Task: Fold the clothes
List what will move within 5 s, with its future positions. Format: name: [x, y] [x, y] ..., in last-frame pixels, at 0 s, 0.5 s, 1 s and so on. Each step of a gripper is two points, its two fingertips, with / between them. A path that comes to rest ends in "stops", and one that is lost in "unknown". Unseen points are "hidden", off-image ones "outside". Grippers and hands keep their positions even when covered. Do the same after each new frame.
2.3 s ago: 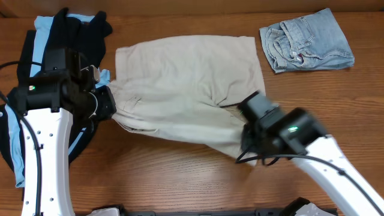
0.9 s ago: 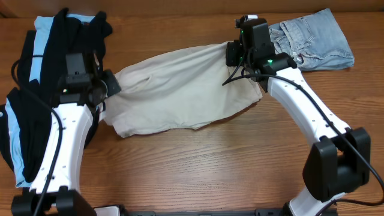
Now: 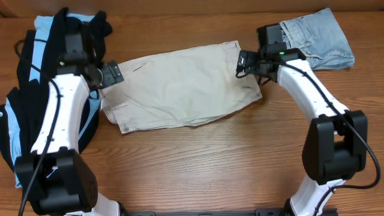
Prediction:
beige shorts: [181, 88] [181, 88] [187, 94] [193, 100] [198, 105] [198, 105] [198, 105] [209, 107] [229, 109] [224, 107] [198, 102]
robot's left gripper: [88, 87]/[116, 75] [89, 91]/[118, 79] [92, 94]/[122, 82] [99, 95]/[129, 85] [100, 97]/[131, 90] [104, 91]/[132, 89] [122, 100]/[144, 97] [142, 100]/[160, 96] [184, 107]/[184, 107] [161, 101]/[161, 101] [139, 97]/[140, 97]
robot's right gripper: [241, 66]/[268, 71] [241, 88]/[262, 92] [249, 98]/[257, 99] [263, 125]/[268, 127] [267, 124]/[282, 131] [255, 93]/[284, 99] [255, 96]/[285, 100] [255, 95]/[285, 99] [255, 94]/[284, 98] [261, 91]/[277, 94] [264, 96]/[264, 96]

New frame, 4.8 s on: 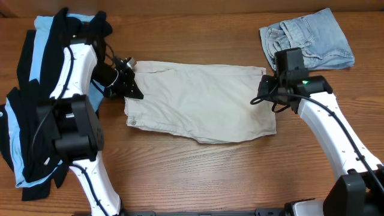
beige shorts: [200, 102] [194, 103] [197, 95] [219, 98] [224, 103] stops
robot's left gripper: [140, 98]/[141, 98] [138, 93]/[139, 93] [147, 81]/[148, 81] [199, 79]/[200, 80] [224, 91]/[228, 92] [219, 89]/[245, 94] [175, 61]/[201, 60] [170, 69]/[196, 70] [170, 75]/[196, 79] [181, 83]/[205, 92] [174, 80]/[199, 89]
robot's right gripper: [267, 91]/[267, 91] [259, 108]/[259, 108] [256, 110]/[256, 110] [256, 110]/[256, 110] [254, 109]/[254, 109] [256, 109]/[257, 110] [240, 99]/[255, 102] [240, 123]/[256, 127] [244, 112]/[266, 118] [257, 98]/[283, 110] [249, 103]/[269, 116]

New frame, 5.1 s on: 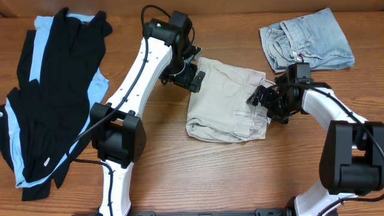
beige shorts: [227, 101] [208, 98] [212, 91] [228, 68] [256, 34] [279, 16] [297, 11] [305, 21] [305, 27] [306, 33] [308, 38]
robot's left gripper: [173, 81]/[199, 90] [173, 81]/[199, 90] [173, 81]/[199, 90] [168, 79]/[194, 88] [162, 78]/[188, 85] [162, 75]/[188, 82] [163, 72]/[189, 79] [164, 69]/[190, 77] stops
robot's right gripper: [247, 102]/[267, 115] [234, 99]/[237, 101] [231, 94]/[232, 94] [248, 49]/[248, 50] [281, 11]/[281, 11] outside outside [334, 30]/[334, 31] [318, 62]/[327, 81] [330, 10]/[357, 22] [303, 43]/[327, 51]

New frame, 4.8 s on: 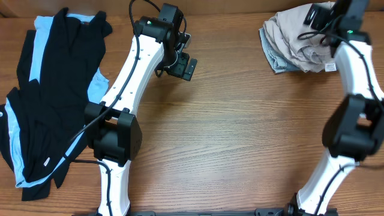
robot's left gripper: [164, 68]/[190, 76] [164, 68]/[191, 75] [164, 67]/[191, 75] [164, 67]/[191, 75] [164, 67]/[191, 75] [164, 67]/[191, 75] [164, 67]/[191, 75] [164, 67]/[191, 75] [164, 67]/[191, 74] [129, 40]/[171, 55] [98, 90]/[141, 97]
robot's right gripper: [312, 15]/[339, 24] [303, 44]/[328, 53] outside outside outside [298, 97]/[334, 96] [279, 118]/[310, 118] [278, 121]/[310, 121] stops

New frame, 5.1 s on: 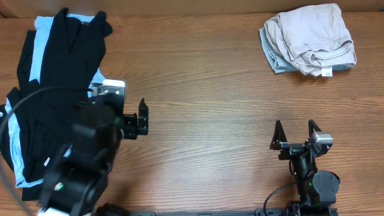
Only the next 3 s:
robot's left gripper: [102, 96]/[142, 99] [122, 109]/[152, 110] [104, 126]/[134, 124] stops

